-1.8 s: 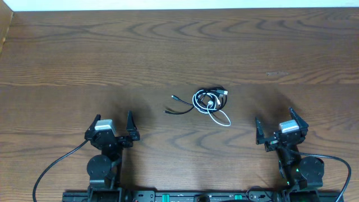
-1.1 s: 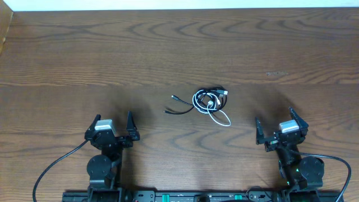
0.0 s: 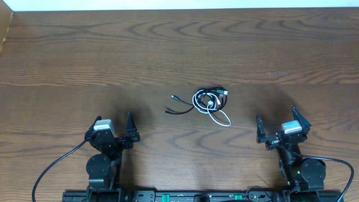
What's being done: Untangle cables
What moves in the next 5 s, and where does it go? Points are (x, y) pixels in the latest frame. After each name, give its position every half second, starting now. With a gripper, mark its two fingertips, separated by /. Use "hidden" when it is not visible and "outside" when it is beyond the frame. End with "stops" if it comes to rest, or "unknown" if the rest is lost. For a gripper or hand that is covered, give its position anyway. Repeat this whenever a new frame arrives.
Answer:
black cable: (204, 100) (204, 100) (204, 100) (204, 100) (204, 100) (204, 100) (208, 103) (214, 108) (210, 116) stops
white cable: (210, 106) (210, 106) (210, 106) (210, 106) (210, 106) (210, 106) (213, 110) (218, 116) (216, 126) stops
robot's left gripper: (101, 117)/(130, 114) (102, 124)/(130, 119) (101, 109)/(130, 104) (107, 107)/(136, 102) (132, 75)/(158, 69) (171, 90)/(194, 89) (194, 104)/(205, 105) (205, 107)/(206, 107) (205, 116)/(206, 116) stops
robot's right gripper: (258, 115)/(290, 107) (260, 114)/(291, 109) (259, 103)/(289, 98) (258, 99)/(287, 93) (256, 99)/(285, 93) (256, 98)/(285, 93) (256, 99)/(285, 94) (247, 102)/(274, 96) (230, 112)/(248, 106) (220, 116)/(228, 109) (222, 114)/(222, 114)

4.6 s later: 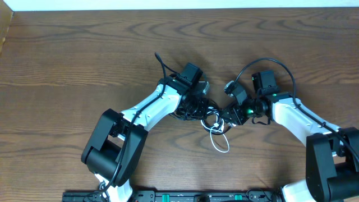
black cable: (210, 117) (211, 117) (213, 117) (215, 116) (218, 116) (213, 118) (208, 120) (208, 120) (208, 121) (205, 121) (211, 116)
white cable: (215, 127) (213, 127) (212, 125) (213, 123) (216, 122) (211, 123) (206, 124) stops
robot's left gripper: (205, 117)/(206, 117) (205, 117)/(206, 117) (196, 117)/(197, 118) (195, 118)/(196, 118) (197, 118)/(198, 119) (190, 117)/(191, 117) stops
robot's right gripper: (220, 115)/(225, 111) (222, 114)/(222, 114) (239, 116)/(239, 116) (246, 117)/(250, 117) (255, 120)/(264, 122) (239, 109)/(256, 109) (224, 113)/(238, 110) (213, 122)/(225, 116) (215, 122)/(223, 117) (222, 118)/(222, 118) (260, 118)/(261, 118)

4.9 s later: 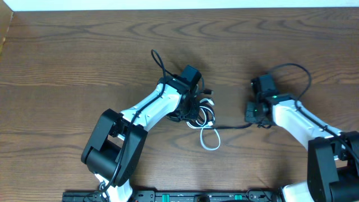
black cable: (210, 116) (216, 122) (221, 129) (223, 131) (223, 130) (221, 129) (221, 129) (222, 129) (220, 126) (212, 115) (210, 111)
white cable: (205, 122) (209, 123) (213, 124) (214, 126) (213, 124) (209, 124) (207, 128) (208, 129) (207, 127) (200, 116) (199, 110)
robot's left gripper: (189, 118)/(190, 118) (190, 116)/(191, 116) (202, 113)/(203, 113) (205, 115)/(206, 115) (206, 114)/(207, 114) (208, 108)/(209, 108) (209, 110)/(210, 110) (217, 112)/(217, 113) (214, 111)/(215, 111) (200, 91)/(201, 91) (204, 92)/(204, 92)
robot's right gripper: (257, 118)/(257, 118) (254, 113)/(271, 117) (223, 114)/(237, 112) (228, 109)/(243, 109) (234, 101)/(251, 102) (225, 104)/(239, 104) (213, 108)/(228, 108) (217, 105)/(232, 105) (211, 107)/(226, 108) (205, 106)/(221, 105) (201, 98)/(216, 96)

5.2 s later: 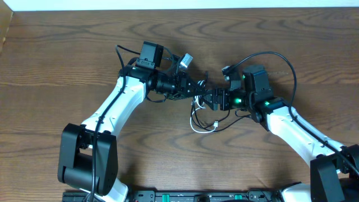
black cable: (211, 111) (215, 117) (218, 123) (220, 127) (215, 128) (213, 128) (216, 122) (212, 120) (213, 117) stops
white cable: (200, 110) (203, 112) (206, 114) (207, 116) (201, 117) (200, 117) (202, 110) (200, 107) (200, 104) (200, 101) (198, 102)
robot's left gripper: (204, 92)/(204, 92) (209, 86)/(209, 86) (205, 92)/(207, 92) (188, 108)/(192, 107) (183, 109)/(192, 107) (185, 110)/(193, 108) (188, 111)/(196, 109) (190, 106)/(197, 105) (189, 109)/(196, 108) (188, 109)/(196, 109) (191, 99)/(197, 99)
robot's right gripper: (201, 96)/(215, 94) (201, 94)/(215, 93) (217, 104)/(218, 104) (228, 110)/(228, 110) (213, 108)/(213, 108) (211, 108)/(211, 108) (216, 99)/(216, 99) (211, 99)/(211, 99) (212, 98)/(212, 98) (210, 94)/(210, 94) (206, 96)/(206, 96)

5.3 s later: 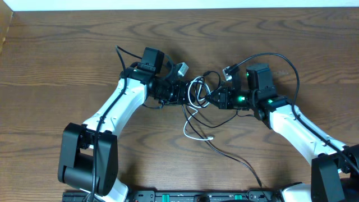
black cable: (211, 117) (210, 119) (209, 117) (209, 116) (208, 118) (205, 126) (201, 132) (202, 132) (202, 132) (201, 133) (204, 129)
white cable: (196, 104) (197, 108) (197, 104) (198, 102) (196, 103) (194, 113) (192, 118) (194, 117) (196, 117) (205, 117) (217, 115)
robot's left gripper: (194, 100)/(194, 100) (185, 105)/(197, 103) (180, 111)/(192, 110) (182, 100)/(194, 100) (185, 97)/(192, 97) (187, 104)/(188, 104) (182, 106)/(183, 106) (187, 105)/(188, 105) (190, 106)/(191, 106) (182, 110)/(183, 110) (172, 108)/(173, 108)
robot's right gripper: (206, 98)/(206, 98) (212, 99)/(212, 99) (219, 92)/(219, 92) (215, 94)/(215, 94) (213, 96)/(213, 96) (232, 115)/(232, 115) (265, 112)/(267, 113) (212, 117)/(219, 112) (207, 115)/(215, 112) (245, 118)/(245, 118) (273, 120)/(273, 120)

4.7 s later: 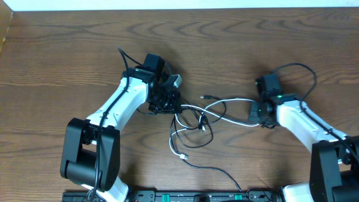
black cable: (200, 134) (206, 125) (205, 113) (196, 94) (210, 89) (213, 94) stops
white cable: (210, 117) (221, 114) (231, 109) (229, 102) (222, 105) (228, 106) (230, 105) (229, 106) (228, 107) stops
robot's left gripper: (179, 111)/(180, 111) (167, 105)/(168, 105) (161, 100)/(161, 100) (121, 65)/(121, 65) (187, 85)/(190, 85) (184, 90)/(192, 91) (177, 95)/(186, 97) (180, 99)/(189, 100) (202, 110)/(212, 112) (204, 110)/(214, 113) (202, 104)/(212, 106)
robot's right gripper: (261, 117)/(261, 117) (284, 121)/(284, 121) (307, 128)/(307, 128) (310, 117)/(310, 117) (251, 100)/(251, 100) (245, 113)/(254, 114) (251, 97)/(261, 98) (231, 110)/(239, 108) (230, 118)/(230, 118) stops

